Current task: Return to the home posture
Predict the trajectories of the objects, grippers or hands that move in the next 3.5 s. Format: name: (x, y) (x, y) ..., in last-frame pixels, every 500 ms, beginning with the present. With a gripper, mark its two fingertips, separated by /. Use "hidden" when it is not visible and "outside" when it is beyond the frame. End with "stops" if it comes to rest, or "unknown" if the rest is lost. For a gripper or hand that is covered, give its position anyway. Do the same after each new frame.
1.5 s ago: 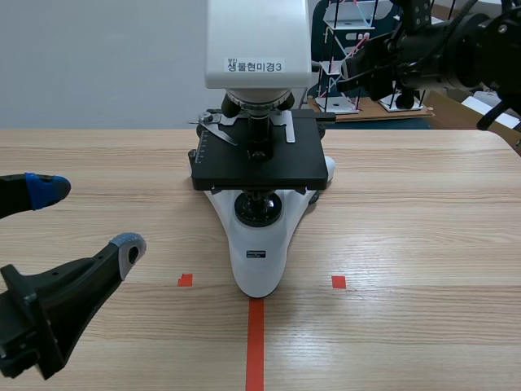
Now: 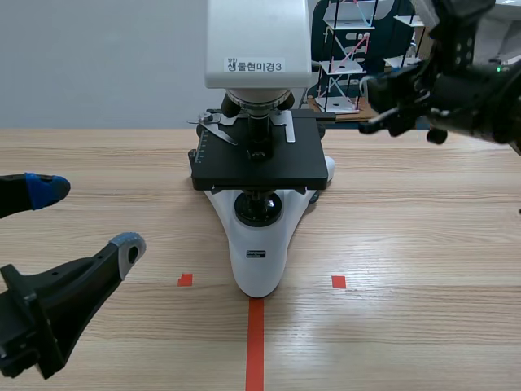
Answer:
robot's right gripper: (377, 84)/(387, 80) (371, 162)/(431, 134) (393, 227)/(474, 180) (410, 219)/(497, 173) stops

